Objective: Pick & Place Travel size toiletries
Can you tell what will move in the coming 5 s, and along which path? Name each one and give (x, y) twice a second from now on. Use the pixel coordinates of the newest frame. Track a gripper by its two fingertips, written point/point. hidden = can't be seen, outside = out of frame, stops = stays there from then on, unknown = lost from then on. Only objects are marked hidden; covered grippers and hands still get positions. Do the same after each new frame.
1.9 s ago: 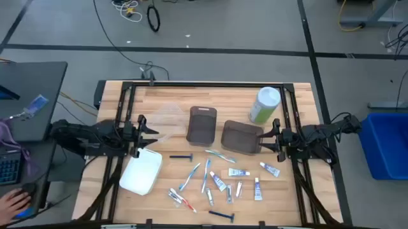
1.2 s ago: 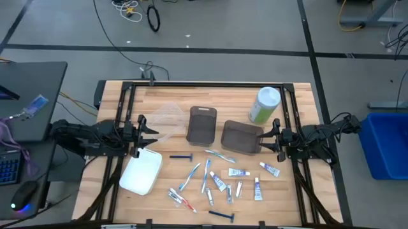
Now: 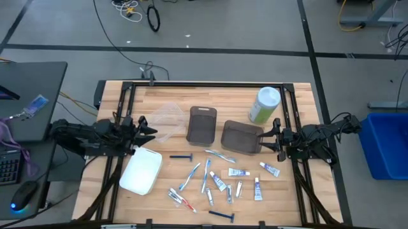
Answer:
robot's left gripper: (158, 132)/(156, 137) (166, 129)/(164, 135) (187, 142)/(186, 149) (191, 168)/(191, 174) (191, 175)/(192, 181) (190, 175)/(190, 180) (193, 179)/(193, 180) (185, 168)/(188, 175) (186, 171)/(187, 176) (191, 168)/(191, 169) (203, 128)/(204, 129)
robot's right gripper: (259, 143)/(258, 136) (273, 131)/(274, 122) (237, 142)/(236, 133) (230, 177)/(226, 169) (226, 175)/(224, 166) stops

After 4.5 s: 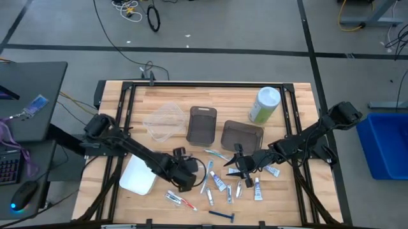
robot's left gripper: (191, 168)/(191, 169) (203, 128)/(204, 129) (205, 128)/(206, 130) (200, 128)/(203, 132) (191, 138)/(192, 144) (176, 159)/(177, 165) (183, 164)/(184, 168) (184, 152)/(185, 158) (181, 155)/(182, 159) (179, 159)/(179, 161) (150, 169)/(151, 170)
robot's right gripper: (226, 175)/(224, 166) (226, 175)/(224, 167) (226, 175)/(224, 166) (227, 175)/(224, 166) (226, 175)/(223, 166) (224, 175)/(222, 166) (222, 172)/(220, 163) (220, 164)/(220, 154) stops

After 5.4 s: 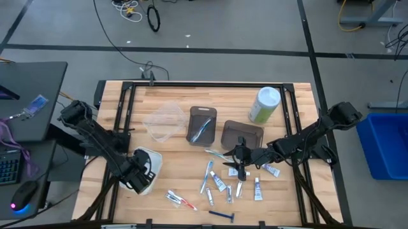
robot's left gripper: (139, 169)/(141, 171) (140, 169)/(144, 173) (171, 168)/(173, 173) (183, 174)/(183, 180) (186, 179)/(186, 187) (188, 178)/(188, 187) (187, 180)/(187, 189) (184, 175)/(184, 183) (185, 174)/(185, 182) (190, 175)/(190, 184) (203, 169)/(205, 177)
robot's right gripper: (223, 163)/(223, 155) (223, 163)/(223, 155) (224, 165)/(224, 156) (226, 169)/(225, 161) (231, 181)/(227, 171) (230, 198)/(225, 189) (241, 189)/(238, 181) (248, 189)/(243, 182) (241, 193)/(237, 186) (241, 190)/(236, 184) (237, 186)/(236, 184)

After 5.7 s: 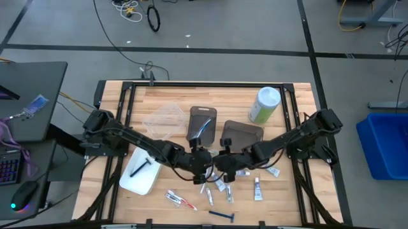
robot's left gripper: (211, 156)/(212, 165) (207, 156)/(208, 163) (207, 158)/(208, 161) (204, 156)/(205, 158) (189, 145)/(190, 147) (163, 122)/(165, 124) (157, 122)/(159, 123) (158, 120)/(161, 123) (166, 119)/(169, 122) (182, 143)/(183, 146) (194, 168)/(194, 173)
robot's right gripper: (214, 160)/(214, 158) (209, 160)/(209, 158) (209, 159)/(209, 157) (211, 158)/(211, 152) (217, 162)/(217, 154) (219, 167)/(218, 158) (217, 166)/(217, 158) (216, 168)/(216, 160) stops

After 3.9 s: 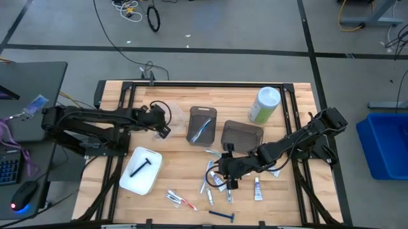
small toothpaste tube: (239, 172) (239, 172) (239, 172) (239, 172) (239, 172) (239, 172) hidden (239, 172) (239, 171) (233, 173) (237, 145)
robot's left gripper: (162, 119)/(166, 122) (180, 135)/(182, 138) (192, 166)/(192, 170) (196, 165)/(196, 172) (198, 162)/(197, 169) (198, 159)/(198, 166) (199, 159)/(199, 166) (201, 156)/(200, 163) (200, 156)/(200, 163) (201, 156)/(200, 163) (204, 156)/(203, 163)
robot's right gripper: (215, 171)/(214, 163) (216, 171)/(215, 163) (216, 171)/(215, 163) (216, 167)/(217, 158) (217, 171)/(218, 160) (218, 171)/(220, 162) (224, 182)/(224, 173) (241, 180)/(242, 171) (241, 178)/(241, 171) (231, 176)/(232, 172) (238, 141)/(239, 138)

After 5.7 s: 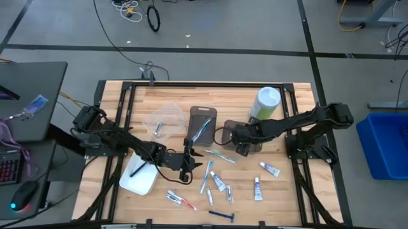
robot's left gripper: (204, 156)/(203, 163) (204, 156)/(203, 163) (203, 156)/(204, 163) (203, 159)/(204, 166) (203, 160)/(204, 166) (203, 160)/(204, 166) (203, 160)/(204, 167) (203, 160)/(204, 167) (202, 167)/(202, 174) (197, 180)/(196, 188) (196, 188)/(193, 196)
robot's right gripper: (240, 140)/(243, 132) (232, 141)/(237, 133) (226, 159)/(228, 150) (220, 152)/(221, 142) (217, 148)/(218, 139) (216, 150)/(218, 141) (222, 160)/(223, 152) (222, 161)/(223, 153) (217, 161)/(218, 152) (216, 153)/(217, 145) (216, 153)/(216, 145)

